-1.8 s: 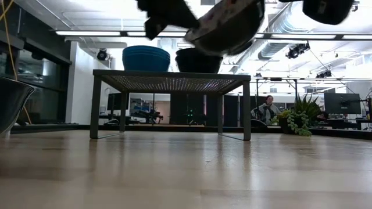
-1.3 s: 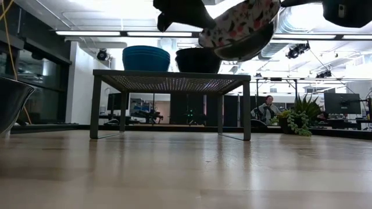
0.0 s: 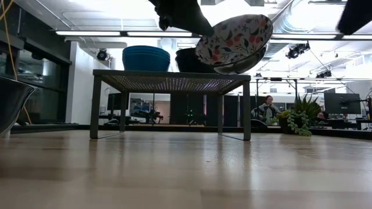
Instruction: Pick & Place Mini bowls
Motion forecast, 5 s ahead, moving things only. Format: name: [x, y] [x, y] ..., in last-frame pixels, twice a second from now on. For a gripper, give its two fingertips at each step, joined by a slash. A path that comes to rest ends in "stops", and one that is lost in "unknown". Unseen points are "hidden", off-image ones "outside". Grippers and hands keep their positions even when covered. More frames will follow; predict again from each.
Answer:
dark bowl with floral interior: [234, 44] [236, 40] [239, 35] [239, 33] [239, 33] [247, 32] [256, 32] [270, 20] [270, 8] [257, 2] [226, 7]
robot's left gripper: [214, 29]/[214, 29] [213, 30]/[213, 30] [217, 23]/[217, 23] [218, 19]/[218, 19] [219, 16]/[219, 16] [225, 7]/[225, 7] [228, 4]/[228, 4] [229, 4]/[230, 3] outside outside outside/[125, 1]
robot's right gripper: [344, 31]/[346, 32] outside outside/[282, 0] [261, 13]/[275, 19] [255, 27]/[266, 31] [262, 32]/[264, 32] [267, 35]/[267, 35] [276, 28]/[277, 28] [284, 11]/[284, 11] [265, 15]/[265, 15] [233, 24]/[233, 24]

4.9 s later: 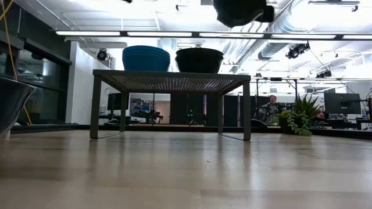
dark bowl with floral interior: [235, 4] [201, 15] [195, 15] [196, 21] [199, 30] [198, 34] [198, 39] [197, 37] [196, 35] [195, 39] [197, 48]
robot's left gripper: outside [104, 3]/[104, 8] outside outside [102, 26]/[95, 9] [104, 24]/[99, 9] [103, 33]/[99, 19] stops
robot's right gripper: [242, 21]/[242, 21] [210, 32]/[210, 32] [203, 28]/[203, 28] [212, 34]/[212, 34] [216, 39]/[216, 39] [214, 45]/[214, 45] [214, 46]/[214, 46] [213, 44]/[213, 44] [213, 43]/[213, 43] [212, 47]/[212, 47] [215, 52]/[215, 52]

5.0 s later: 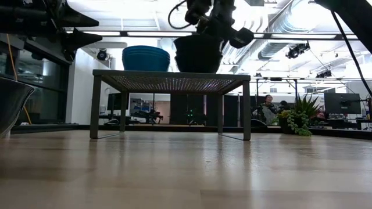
robot's right gripper: [217, 53]/[217, 53] [221, 59]/[221, 59] [219, 61]/[220, 61] [215, 59]/[217, 60] [213, 47]/[219, 51] [212, 39]/[217, 43] [217, 33]/[218, 34] [211, 30]/[211, 30] [211, 38]/[211, 38] [212, 41]/[212, 41] [212, 41]/[212, 41]

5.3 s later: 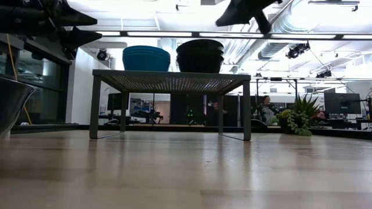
robot's left gripper: [103, 32]/[99, 19] [92, 19]/[80, 2] [60, 44]/[41, 24] [47, 54]/[31, 31] [49, 64]/[35, 46] [66, 69]/[60, 55] [69, 69]/[63, 56] stops
robot's right gripper: [215, 25]/[215, 25] [249, 20]/[249, 20] [261, 30]/[261, 30] [269, 38]/[269, 38] [268, 23]/[268, 23] outside outside outside outside outside outside/[51, 70]

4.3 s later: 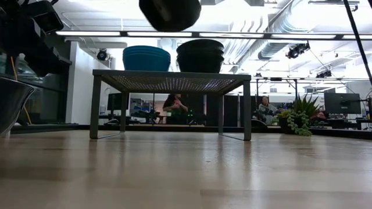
glossy dark bowl: [3, 107] [3, 107] [3, 107] [3, 107] [3, 104] [21, 76] [100, 11] [159, 0] [171, 0] [176, 4] [182, 11]
robot's right gripper: outside outside/[60, 41] [2, 73]/[49, 104] [5, 101]/[41, 124] [26, 113]/[28, 114] [42, 89]/[43, 90] [166, 13]/[166, 13] outside outside [204, 0]/[204, 0] [205, 20]/[205, 20]

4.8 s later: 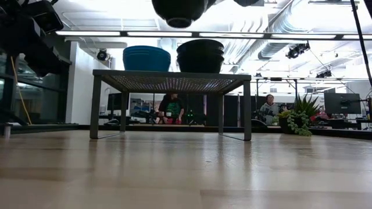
glossy dark bowl: [180, 6] [186, 17] [192, 27] [198, 38] [197, 37] [197, 37] [196, 42] [198, 45] [199, 46] stops
robot's right gripper: [204, 11]/[205, 11] [205, 30]/[205, 30] [218, 38]/[218, 38] [219, 40]/[219, 40] [219, 39]/[219, 39] [220, 38]/[220, 38] [219, 41]/[219, 41] [221, 43]/[221, 43] [221, 47]/[221, 47] [219, 47]/[224, 48] [221, 33]/[231, 35]

